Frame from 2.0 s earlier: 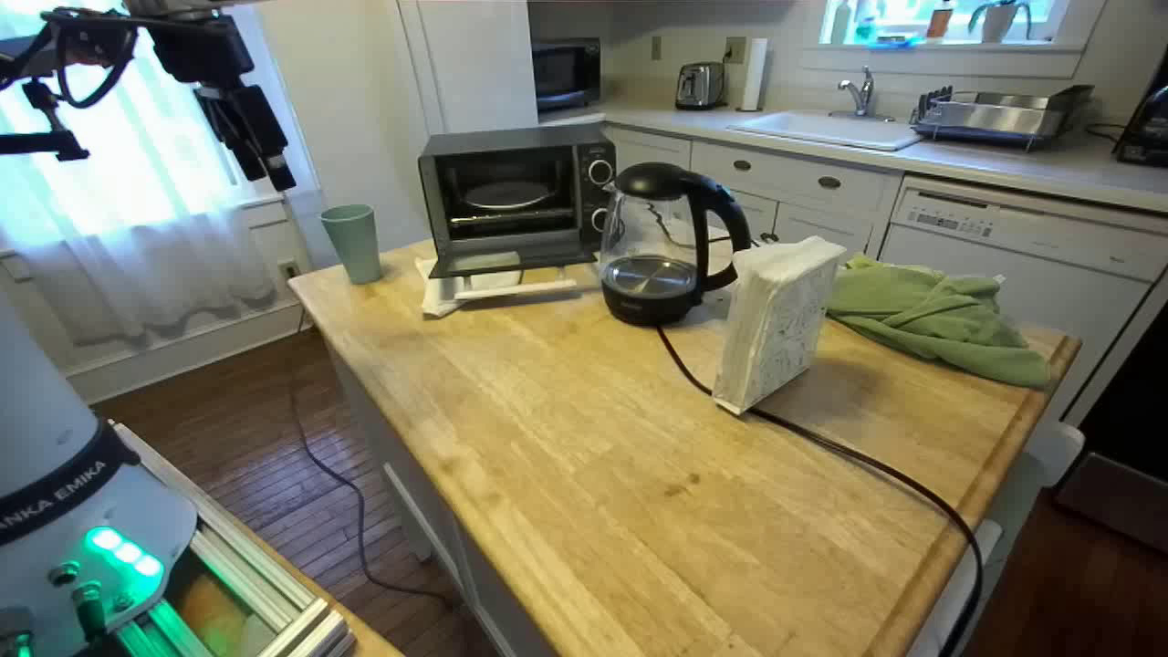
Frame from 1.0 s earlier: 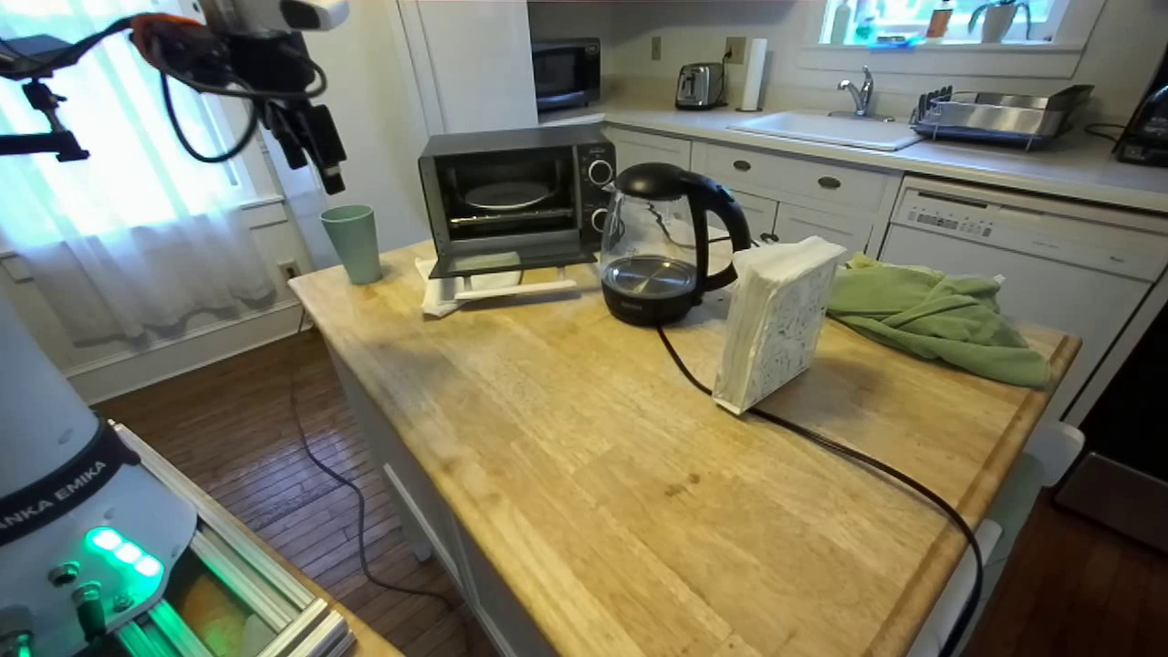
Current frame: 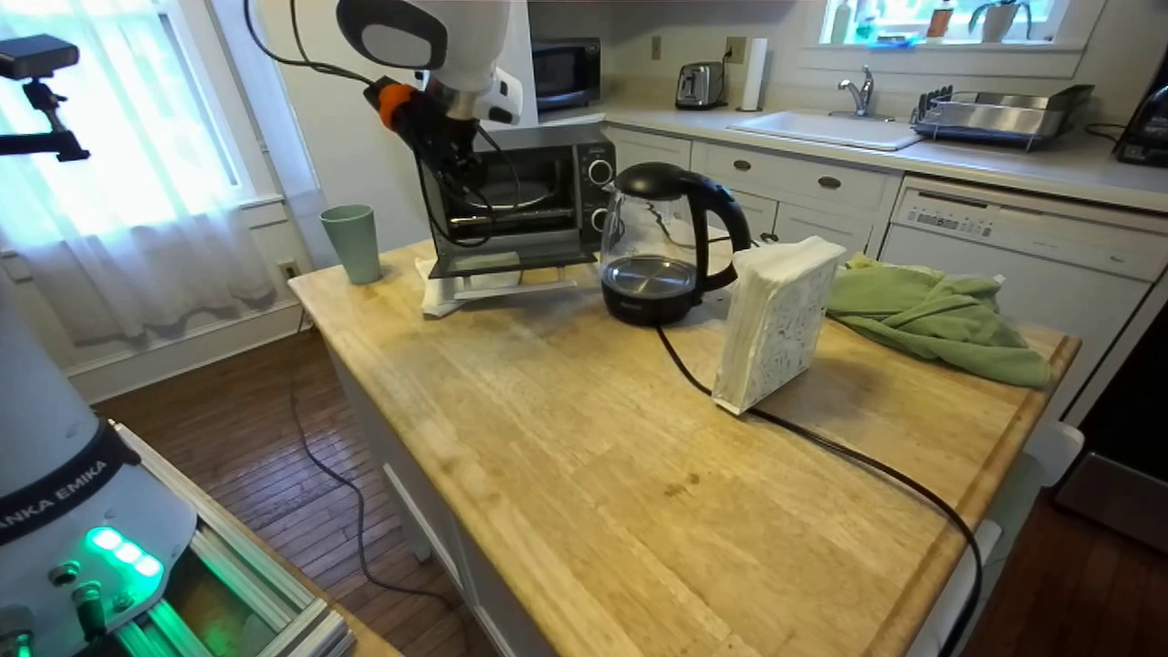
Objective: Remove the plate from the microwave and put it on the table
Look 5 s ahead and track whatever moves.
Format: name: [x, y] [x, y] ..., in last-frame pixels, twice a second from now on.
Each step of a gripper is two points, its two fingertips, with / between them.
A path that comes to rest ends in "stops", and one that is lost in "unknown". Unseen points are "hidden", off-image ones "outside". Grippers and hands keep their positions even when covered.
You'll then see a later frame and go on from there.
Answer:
gripper: [461, 194]/[426, 156] [467, 195]/[434, 158] [494, 211]/[467, 171] [514, 219]/[492, 177] [520, 215]/[507, 183] [523, 206]/[519, 196] [524, 212]/[519, 200] [524, 214]/[519, 201] [524, 211]/[520, 199] stops

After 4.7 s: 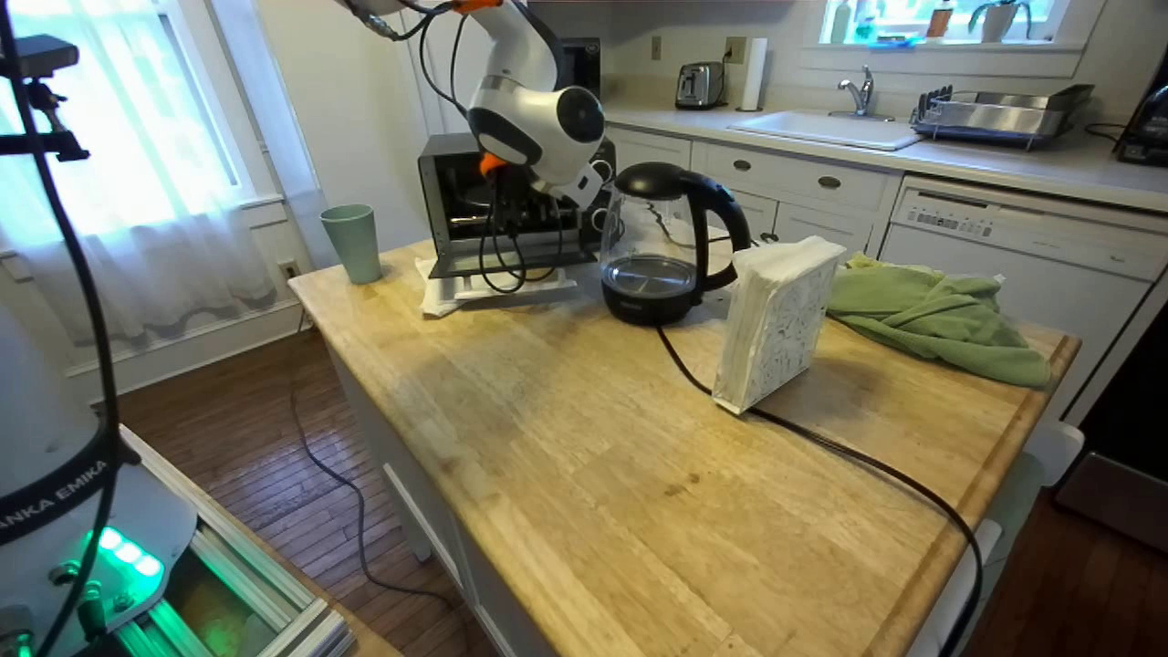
small white plate: [506, 193] [505, 191] [504, 188] [503, 186] [498, 187] [493, 188] [496, 180] [490, 178] [473, 198] [454, 237] [434, 276]
gripper: [525, 208]/[523, 202] [524, 200]/[523, 197] [527, 201]/[526, 199] [523, 198]/[523, 196] [510, 201]/[509, 199] [516, 187]/[515, 185] [517, 180]/[516, 178] [512, 177]/[511, 174] [500, 217]/[500, 214] [490, 273]/[490, 270] [459, 290]/[458, 287]

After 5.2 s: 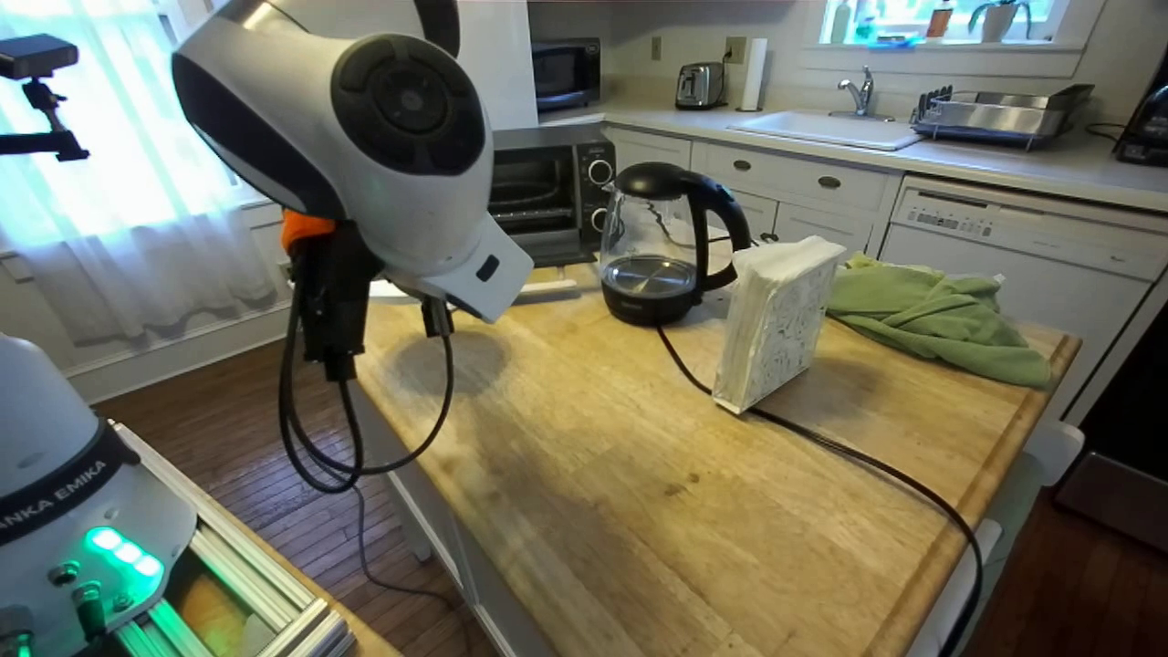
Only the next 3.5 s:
small white plate: [416, 290] [416, 313] [430, 323] [446, 333] [457, 340] stops
gripper: [429, 303]/[429, 300] [411, 338]/[409, 335] [441, 345]/[439, 342] [472, 344]/[470, 341] [486, 351]/[483, 345] [497, 368]/[481, 336] [521, 373]/[493, 315] [543, 306]/[499, 256]

